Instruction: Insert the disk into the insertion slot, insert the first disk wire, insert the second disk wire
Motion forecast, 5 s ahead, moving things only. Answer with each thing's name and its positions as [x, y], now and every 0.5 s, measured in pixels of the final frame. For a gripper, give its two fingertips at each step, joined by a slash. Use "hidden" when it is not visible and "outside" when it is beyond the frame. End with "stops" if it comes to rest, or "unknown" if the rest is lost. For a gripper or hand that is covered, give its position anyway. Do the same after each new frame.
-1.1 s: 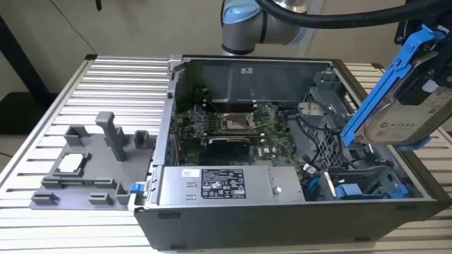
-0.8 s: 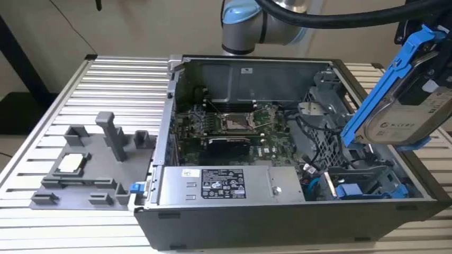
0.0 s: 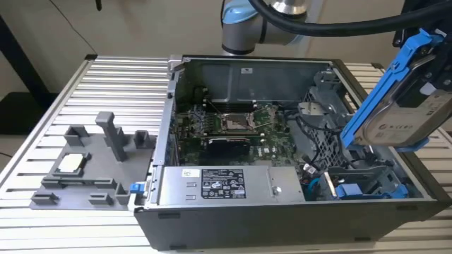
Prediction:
hard disk in blue caddy: [416, 95] [413, 100] [410, 104] [408, 109] [405, 113] [403, 118] [402, 122] [400, 128] [398, 133] [396, 137] [394, 140]
gripper: [394, 91]/[406, 104] [392, 94]/[404, 107] [390, 98]/[401, 111] [386, 104]/[397, 117] [383, 109]/[394, 122] [381, 113]/[392, 126] [380, 117]/[391, 130] [379, 122]/[389, 135] [378, 129]/[388, 142] [377, 133]/[387, 146] [376, 135]/[386, 148]

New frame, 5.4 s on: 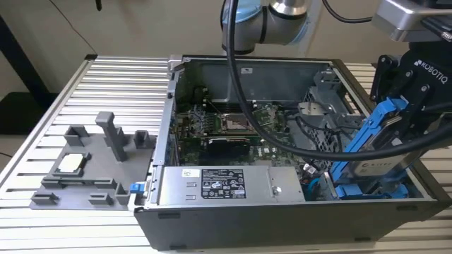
hard disk in blue caddy: [392, 143] [390, 145] [389, 147] [387, 149] [385, 152] [382, 157] [380, 161] [379, 163] stops
gripper: [374, 136]/[384, 150] [374, 138]/[384, 152] [373, 140]/[382, 153] [370, 142]/[379, 155] [367, 145]/[376, 158] [364, 149]/[372, 162] [362, 152]/[370, 164] [362, 152]/[370, 164] [360, 149]/[372, 167] stops

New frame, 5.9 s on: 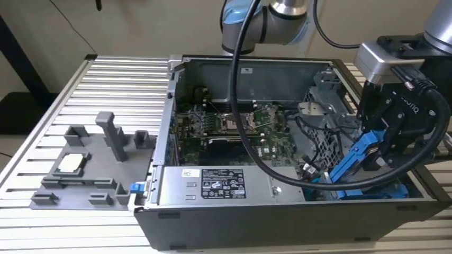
hard disk in blue caddy: [378, 166] [378, 165] [376, 163] [368, 170] [352, 191] [348, 195] stops
gripper: [360, 149]/[372, 167] [362, 152]/[370, 164] [361, 150]/[369, 162] [360, 149]/[368, 161] [360, 148]/[369, 162] [363, 142]/[373, 158] [367, 137]/[378, 154] [375, 135]/[386, 152] stops

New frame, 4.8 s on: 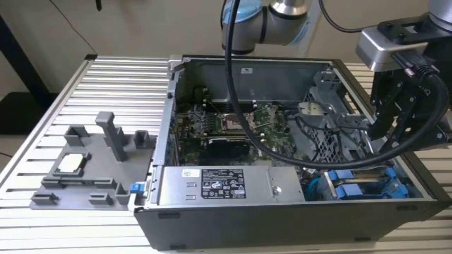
gripper: [377, 134]/[388, 151] [377, 134]/[388, 151] [378, 133]/[390, 150] [380, 131]/[391, 147] [384, 131]/[395, 147] [384, 131]/[395, 147] [381, 127]/[391, 143] [380, 126]/[389, 143] [379, 127]/[388, 143] [380, 129]/[386, 141] [381, 133]/[384, 138]

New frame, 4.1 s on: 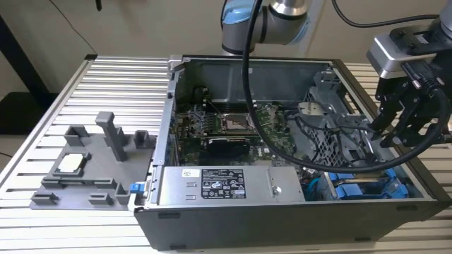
gripper: [379, 127]/[388, 143] [380, 130]/[386, 140] [381, 133]/[384, 138] [381, 133]/[384, 138] [381, 134]/[384, 139] [381, 137]/[384, 142] [381, 141]/[384, 146] [382, 145]/[385, 149] [382, 145]/[385, 150] [381, 147]/[384, 152] [381, 151]/[385, 156]

